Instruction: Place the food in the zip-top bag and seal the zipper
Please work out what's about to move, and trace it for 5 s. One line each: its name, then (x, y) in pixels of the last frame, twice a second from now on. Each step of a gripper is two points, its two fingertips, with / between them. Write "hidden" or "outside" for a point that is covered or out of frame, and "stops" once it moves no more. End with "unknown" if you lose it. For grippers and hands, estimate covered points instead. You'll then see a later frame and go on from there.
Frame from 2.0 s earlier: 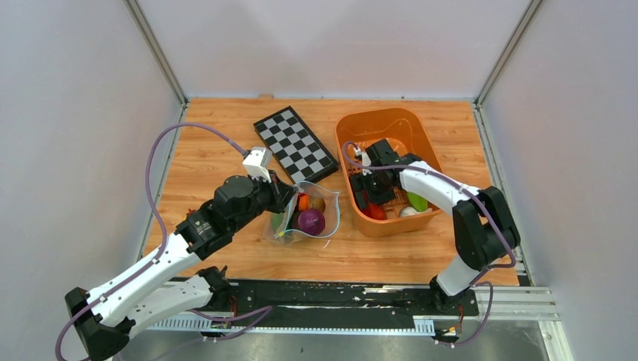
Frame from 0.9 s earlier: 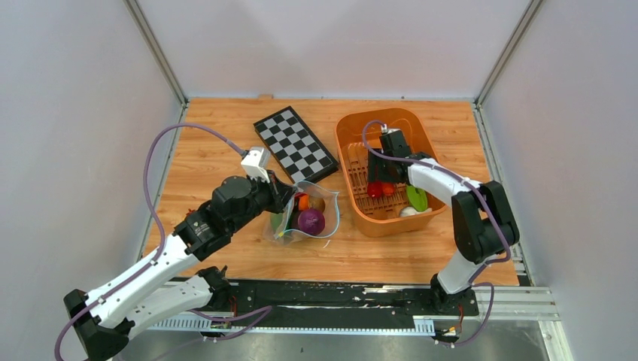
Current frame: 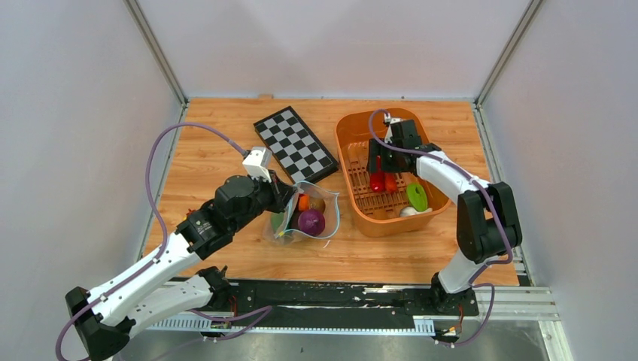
clear zip-top bag: (303, 213) (303, 213) (303, 213) (303, 213) (306, 215) (304, 223) stops
red chili pepper: (377, 176) (377, 176) (380, 179) (380, 161) (377, 163) (347, 197) (325, 221) (317, 230) (318, 226) (309, 228) (299, 227)
purple onion: (311, 221) (311, 221) (311, 221) (311, 222) (315, 223) (312, 234) (311, 241) (310, 240) (312, 238) (314, 237) (318, 236)
dark green vegetable: (279, 222) (279, 222) (279, 222) (279, 223) (281, 225) (285, 233) (286, 236) (286, 236) (286, 236) (286, 237) (284, 242)
small orange vegetable: (304, 202) (304, 202) (304, 202) (304, 203) (306, 204) (309, 212) (310, 216) (311, 215) hidden hidden hidden
robot's left gripper: (295, 187)/(295, 187) (296, 187)/(296, 187) (296, 187)/(296, 187) (295, 189)/(295, 189) (298, 187)/(298, 187) (292, 196)/(292, 196) (293, 199)/(293, 199) (300, 198)/(300, 198) (301, 199)/(301, 199) (303, 202)/(303, 202) (296, 197)/(296, 197)
robot's right gripper: (368, 169)/(388, 168) (364, 171)/(383, 169) (370, 180)/(381, 179) (370, 157)/(382, 156) (366, 164)/(377, 165) (339, 206)/(346, 200) (322, 248)/(326, 237) (317, 251)/(323, 240) (318, 237)/(329, 228) (306, 229)/(318, 221) (295, 225)/(312, 215)

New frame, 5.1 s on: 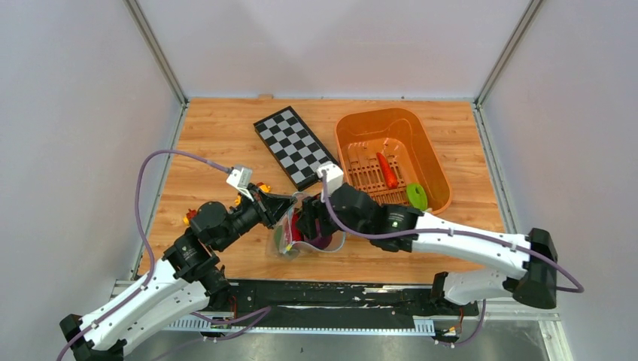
clear zip-top bag: (305, 227) (304, 225) (304, 225) (304, 223) (310, 222) (312, 216) (314, 200) (312, 199) (307, 205) (303, 211) (296, 215)
red chili pepper: (298, 226) (294, 226) (294, 226) (292, 225) (295, 225) (298, 221) (304, 210) (304, 212) (297, 216) (290, 220) (282, 222)
purple onion: (318, 236) (314, 237) (314, 237) (313, 233) (315, 231) (315, 221) (318, 198) (314, 194) (311, 200) (308, 206) (304, 208)
dark green vegetable: (284, 242) (283, 240) (283, 240) (283, 240) (287, 242) (291, 241) (300, 227) (298, 226) (290, 230) (282, 234) (272, 232)
small orange vegetable: hidden (309, 214) (310, 214) (308, 212) (315, 213) hidden hidden hidden hidden (321, 235) (315, 237)
robot's left gripper: (295, 197)/(295, 197) (295, 197)/(295, 197) (295, 196)/(295, 196) (294, 197)/(294, 197) (285, 202)/(300, 218) (283, 205)/(297, 228) (291, 210)/(306, 233) (293, 214)/(309, 231) (293, 216)/(294, 216) (280, 212)/(280, 212) (263, 206)/(263, 206)
robot's right gripper: (297, 224)/(313, 215) (331, 215)/(346, 203) (327, 220)/(344, 209) (333, 214)/(334, 214) (338, 207)/(339, 207) (340, 195)/(340, 195) (337, 164)/(338, 163) (335, 159)/(335, 159) (336, 162)/(337, 161) (337, 183)/(350, 176) (329, 224)/(337, 215)

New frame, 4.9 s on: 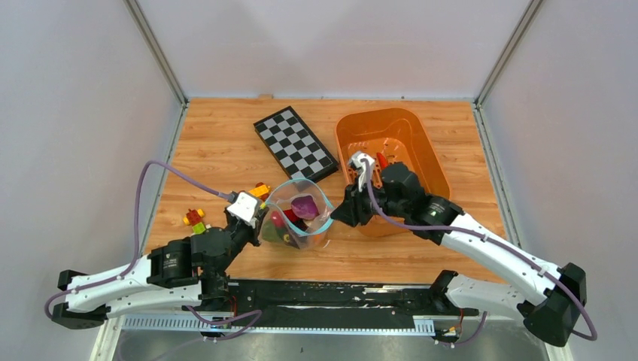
clear zip-top bag: (297, 215) (294, 213) (296, 212) (297, 214) (291, 213) (289, 212) (288, 213) (296, 222) (307, 232) (312, 233) (314, 233)
red chili pepper: (283, 221) (277, 223) (277, 223) (279, 225) (277, 226) (277, 226) (277, 227) (283, 219) (291, 227) stops
orange plastic basket: (393, 171) (398, 165) (403, 156) stops
orange-red carrot: (387, 171) (391, 166) (396, 158) (397, 158) (397, 158) hidden hidden (397, 158) stops
purple onion: (305, 207) (299, 210) (301, 210) (302, 211) (297, 209) (296, 208) (296, 209) (311, 213) (324, 226) (327, 228) (329, 229)
dark green vegetable: (273, 231) (268, 234) (270, 236) (272, 239) (269, 241) (268, 241) (268, 240) (275, 238) (283, 247) stops
small orange vegetable: (316, 237) (313, 234) (315, 233) (315, 233) (312, 233) (311, 232) (310, 231) (318, 235) (327, 245) stops
robot's left gripper: (269, 207)/(269, 207) (257, 206)/(257, 206) (264, 208)/(264, 208) (265, 211)/(265, 211) (262, 211)/(262, 211) (261, 211)/(261, 211) (261, 212)/(261, 212) (257, 211)/(257, 211) (265, 216)/(265, 216) (274, 216)/(274, 216) (277, 217)/(277, 217)
robot's right gripper: (331, 215)/(336, 210) (333, 221)/(344, 213) (348, 221)/(365, 206) (332, 224)/(339, 194) (324, 208)/(326, 184) (325, 197)/(329, 171) (319, 196)/(319, 193) (337, 201)/(337, 200) (353, 212)/(354, 209) (346, 213)/(354, 183) (300, 235)/(299, 201)

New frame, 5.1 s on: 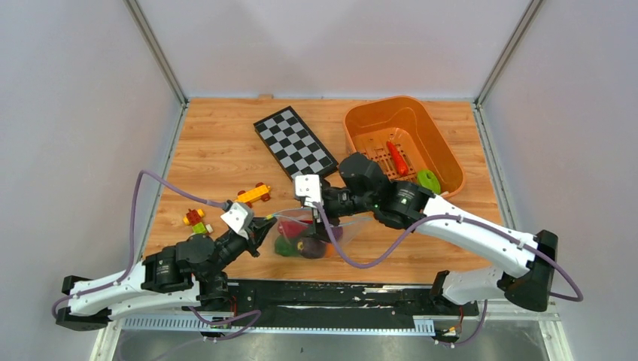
robot's right gripper: (298, 233)/(297, 201) (274, 222)/(272, 207) (272, 223)/(270, 211) (272, 222)/(271, 211) (273, 222)/(271, 211) (272, 223)/(270, 214) (273, 224)/(271, 215) (272, 221)/(271, 216) (272, 220)/(271, 217) (274, 219)/(273, 217) (278, 219)/(278, 216)

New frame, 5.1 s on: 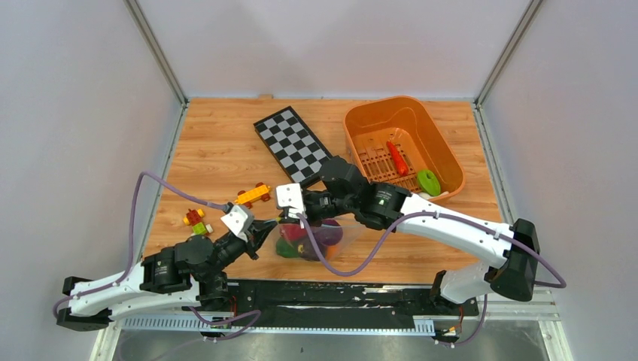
clear zip-top bag: (314, 237) (314, 239) (314, 239) (309, 239) (305, 238) stops
red chili pepper: (297, 231) (296, 232) (296, 233) (293, 232) (290, 232) stops
purple onion: (329, 232) (327, 235) (327, 235) (325, 234) (323, 234) (321, 234) (320, 231) (318, 230) (316, 233) stops
robot's left gripper: (277, 220)/(277, 220) (278, 220)/(287, 229) (287, 225)/(287, 225) (278, 219)/(278, 219) (270, 215)/(270, 215) (267, 213)/(267, 213) (264, 211)/(264, 211) (264, 211)/(264, 211) (271, 213)/(271, 213) (280, 217)/(280, 217) (274, 215)/(274, 215)
robot's right gripper: (280, 219)/(280, 216) (290, 221)/(289, 218) (291, 222)/(291, 219) (303, 220)/(303, 217) (317, 218)/(318, 215) (340, 214)/(340, 212) (349, 210)/(350, 207) (348, 210)/(349, 208) (327, 226)/(342, 197) (304, 233)/(307, 208) (303, 222)/(303, 220)

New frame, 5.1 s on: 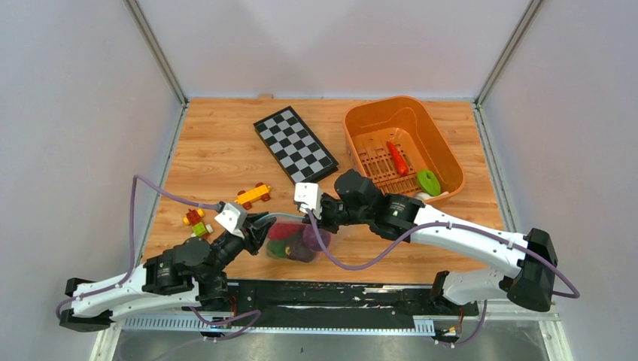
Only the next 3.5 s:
clear zip-top bag: (301, 237) (299, 204) (301, 194) (304, 208) (304, 221) stops
red chili pepper: (286, 230) (285, 200) (297, 184) (293, 201) (282, 219) stops
orange plastic basket: (404, 156) (404, 156) (404, 156) (404, 156) (405, 155) (411, 154) (417, 154) (417, 154)
light green vegetable: (429, 182) (429, 182) (429, 182) (429, 182) (431, 181) (438, 178) (445, 175) (445, 175)
white mushroom: (430, 196) (430, 196) (430, 196) (430, 196) (432, 196) (440, 193) (450, 189) (450, 189)
purple onion: (317, 236) (320, 209) hidden hidden (320, 226) stops
dark green vegetable: (278, 248) (279, 217) (285, 185) (285, 186) (280, 195) stops
small orange vegetable: hidden (322, 227) hidden hidden (320, 189) stops
robot's left gripper: (269, 212)/(276, 217) (250, 204)/(277, 218) (240, 203)/(266, 215) (239, 203)/(265, 214) (249, 205)/(277, 217) (254, 205)/(282, 216) (249, 202)/(278, 208) (234, 201)/(263, 198)
robot's right gripper: (303, 220)/(303, 219) (302, 180)/(302, 179) (305, 184)/(305, 182) (310, 241)/(311, 222) (315, 214)/(332, 196) (352, 200)/(378, 194) (355, 207)/(381, 197) (379, 203)/(407, 197)

